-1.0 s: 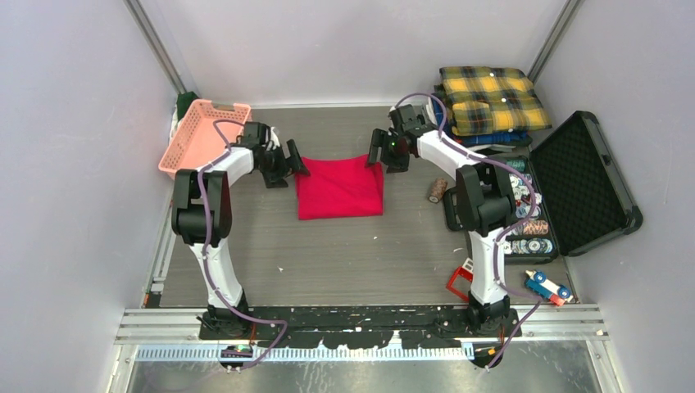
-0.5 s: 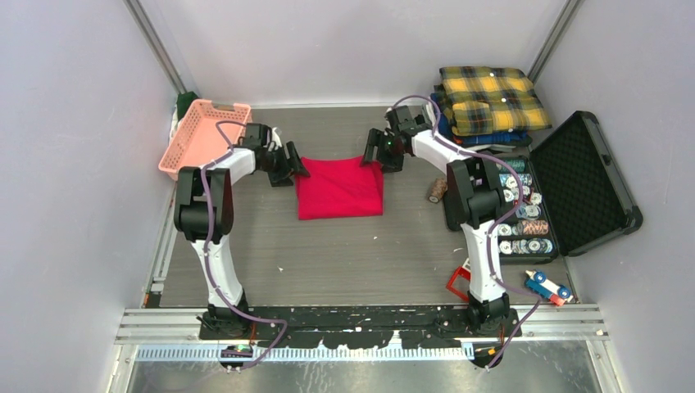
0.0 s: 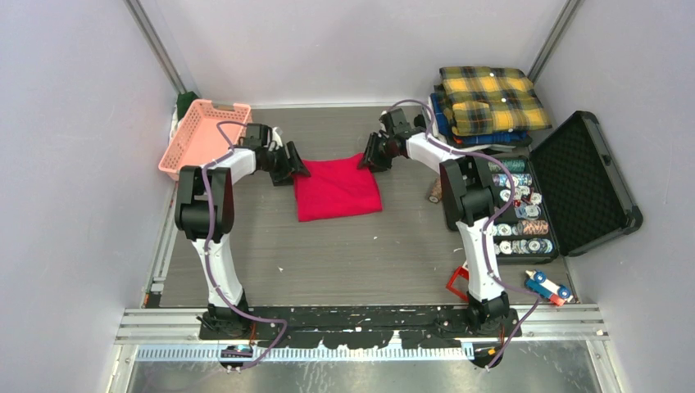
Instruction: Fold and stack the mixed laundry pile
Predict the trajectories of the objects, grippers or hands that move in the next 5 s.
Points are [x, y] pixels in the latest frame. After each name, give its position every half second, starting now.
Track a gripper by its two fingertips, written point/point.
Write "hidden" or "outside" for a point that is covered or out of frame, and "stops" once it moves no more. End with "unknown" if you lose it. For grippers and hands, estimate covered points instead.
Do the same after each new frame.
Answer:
red folded cloth: [338, 188] [338, 187] [347, 185] [369, 178] [397, 165] [421, 142] [441, 113] [453, 97] [469, 91] [479, 93] [481, 97]
robot's left gripper: [296, 182]/[310, 174] [289, 186]/[309, 173] [278, 199]/[300, 189] [264, 223]/[289, 218] [264, 224]/[289, 219] [265, 225]/[291, 220] [267, 225]/[292, 221] [268, 226]/[293, 222] [269, 227]/[295, 223] stops
robot's right gripper: [358, 169]/[364, 171] [362, 170]/[362, 170] [370, 158]/[370, 158] [387, 152]/[387, 152] [404, 135]/[404, 135] [424, 112]/[424, 112] [447, 77]/[447, 77] [464, 56]/[464, 56] [492, 48]/[492, 48] [515, 53]/[515, 53] [514, 66]/[514, 66]

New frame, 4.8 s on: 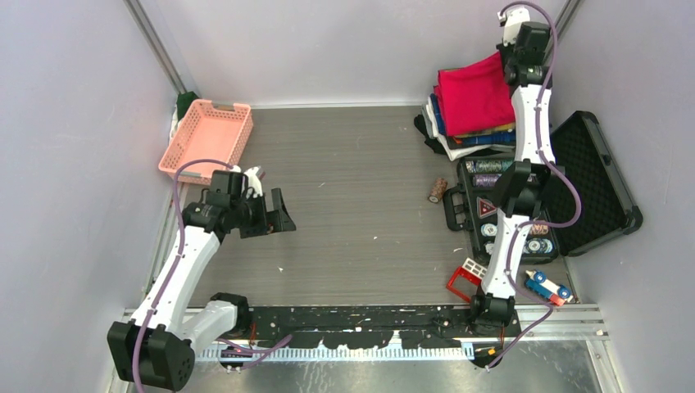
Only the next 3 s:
robot's right gripper: [515, 62]/[515, 62] [507, 69]/[523, 66] [520, 59]/[548, 63] [508, 46]/[534, 59] [488, 112]/[510, 126] [466, 181]/[485, 194] [463, 189]/[480, 204]

